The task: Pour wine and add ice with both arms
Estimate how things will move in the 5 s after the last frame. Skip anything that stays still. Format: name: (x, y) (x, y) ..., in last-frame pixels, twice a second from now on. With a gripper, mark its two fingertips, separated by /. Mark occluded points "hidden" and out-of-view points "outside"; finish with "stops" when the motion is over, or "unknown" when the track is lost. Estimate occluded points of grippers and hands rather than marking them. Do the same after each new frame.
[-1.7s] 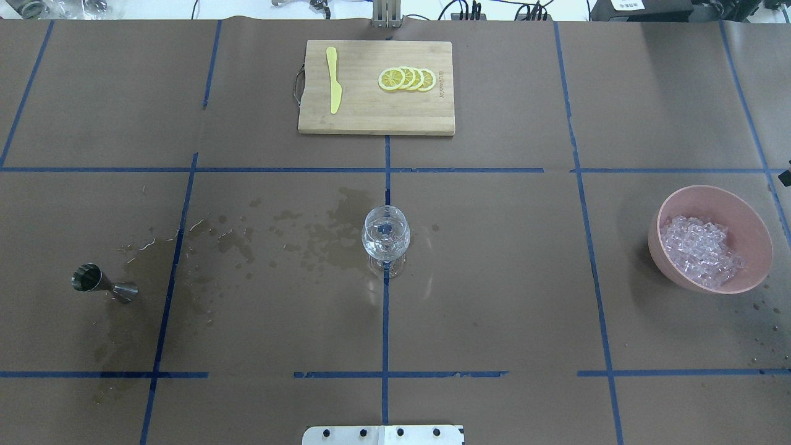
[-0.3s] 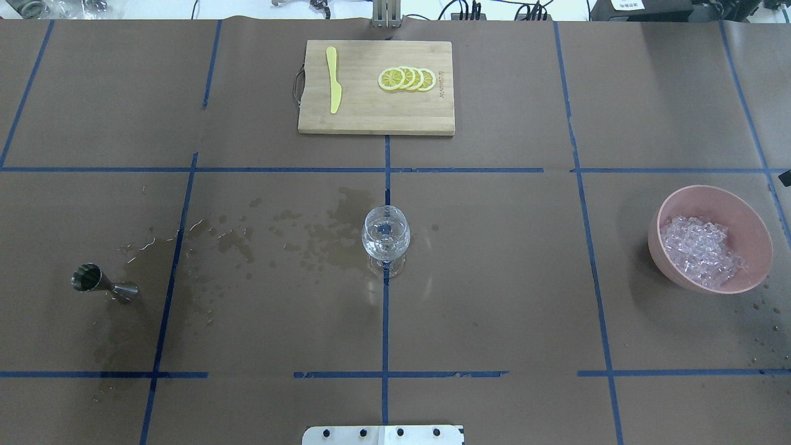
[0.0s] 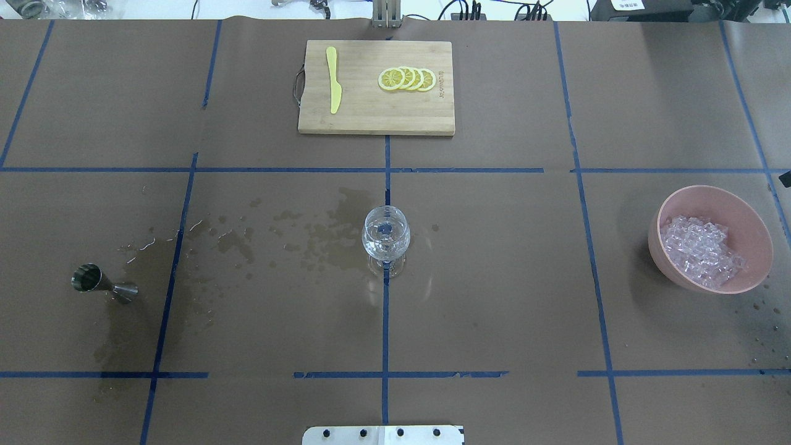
robot's left gripper: outside (1, 163)/(37, 175) (40, 212)/(77, 223) (19, 224)/(58, 235) (39, 247)/(84, 256) (52, 272)/(99, 284) (66, 290)/(111, 301) (80, 290)/(125, 298) (87, 285)/(131, 292) (93, 284)/(131, 290) (95, 284)/(129, 289)

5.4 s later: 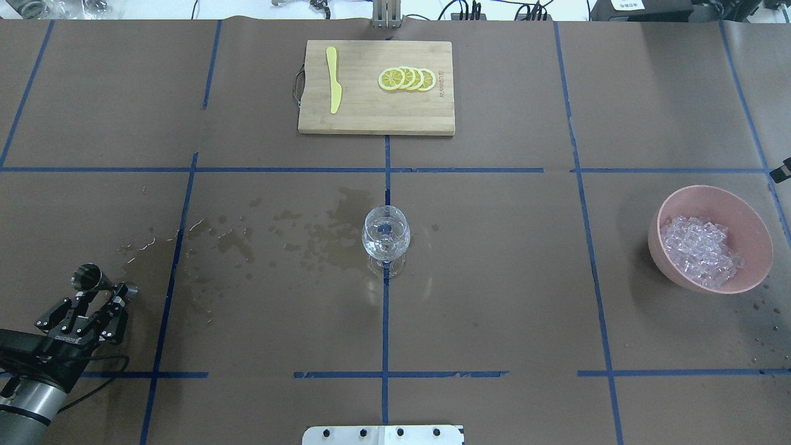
steel jigger: (100, 282) (98, 280) (96, 272) (131, 263) (186, 252) (255, 235) (308, 206) (333, 200) (343, 197) (352, 198) (353, 199)
robot's left gripper: (101, 283)/(124, 286) (104, 280)/(120, 283) (107, 272)/(117, 274) (127, 260)/(138, 263) (218, 249)/(229, 253) (274, 220)/(286, 225) (300, 202)/(313, 208) (321, 192)/(332, 199) (330, 190)/(340, 198) (343, 188)/(350, 197) (345, 187)/(350, 195)
robot's right gripper: (767, 182)/outside (767, 182)/outside (765, 179)/outside (759, 168)/outside (757, 164)/outside (759, 166)/outside stops

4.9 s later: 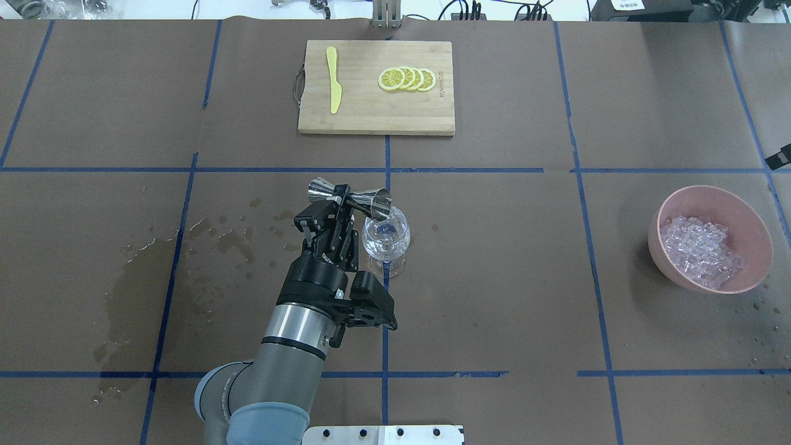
steel jigger: (353, 199) (352, 198) (348, 196) (346, 194) (324, 195) (253, 203) (174, 211) (82, 221) (58, 242) (44, 259) (46, 271)
robot's left gripper: (345, 188)/(350, 196) (345, 185)/(349, 194) (345, 185)/(346, 193) (343, 183)/(342, 190) (335, 177)/(335, 185) (284, 180)/(289, 188) (169, 200)/(177, 207) (70, 207)/(80, 212) (33, 227)/(47, 232) (39, 244)/(54, 249) (48, 268)/(60, 271)

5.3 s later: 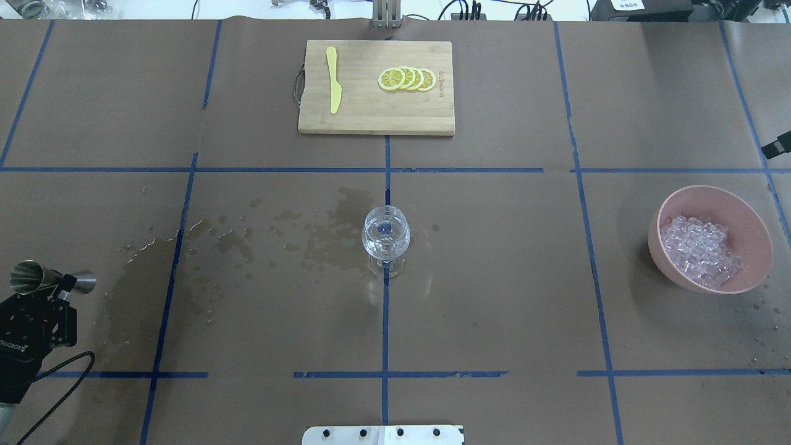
steel jigger: (47, 278) (50, 275) (78, 277) (123, 283) (152, 289) (133, 290) (112, 292) (95, 298) (93, 301) (92, 304) (90, 307)
robot's left gripper: (59, 273)/(71, 276) (54, 266)/(68, 270) (78, 267)/(92, 271) (153, 279)/(167, 281) (164, 284)/(176, 285) (143, 287)/(155, 287) (119, 288)/(130, 288) (104, 297)/(115, 296) (100, 301)/(111, 300) (94, 302)/(105, 301) (95, 305)/(106, 304)

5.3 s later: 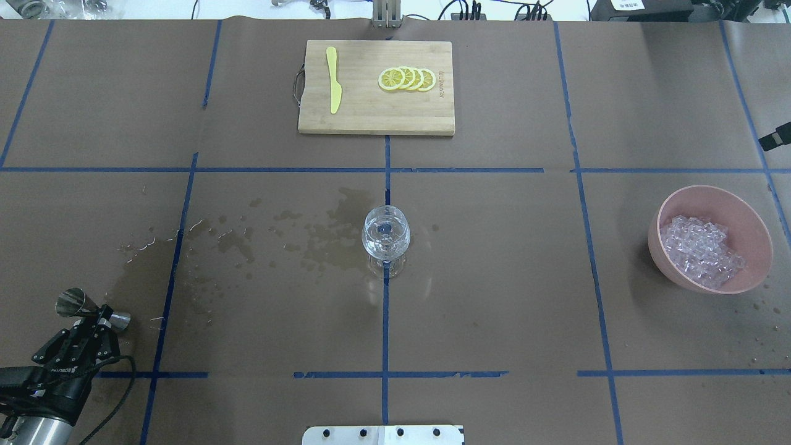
robot's left gripper: (96, 308)/(107, 307) (98, 313)/(109, 312) (97, 316)/(112, 316) (83, 324)/(126, 324) (78, 323)/(128, 322) (58, 315)/(109, 314) (50, 303)/(104, 301) (70, 292)/(127, 289) (93, 269)/(156, 263) (67, 213)/(137, 202) outside/(67, 112)

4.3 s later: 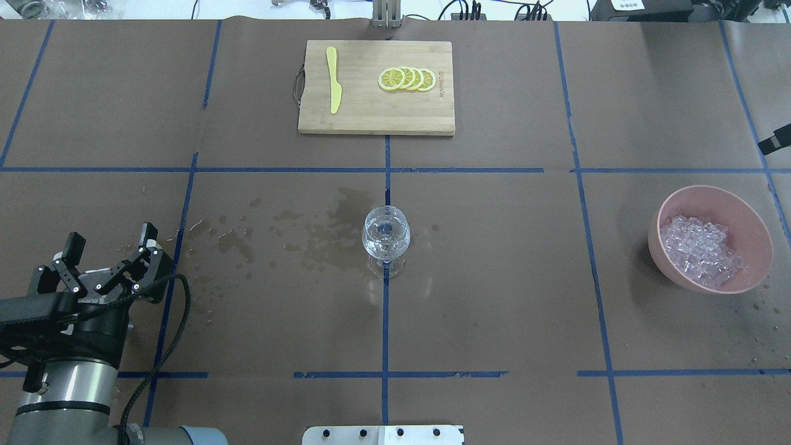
robot's left gripper: (83, 237)/(151, 229) (26, 169)/(102, 154) outside outside outside outside outside outside outside outside outside
robot's right gripper: (754, 154)/outside (754, 154)/outside (754, 154)/outside (755, 156)/outside (756, 157)/outside (756, 159)/outside (755, 157)/outside (758, 153)/outside (752, 174)/outside (717, 215)/(762, 210) (699, 235)/(744, 235)

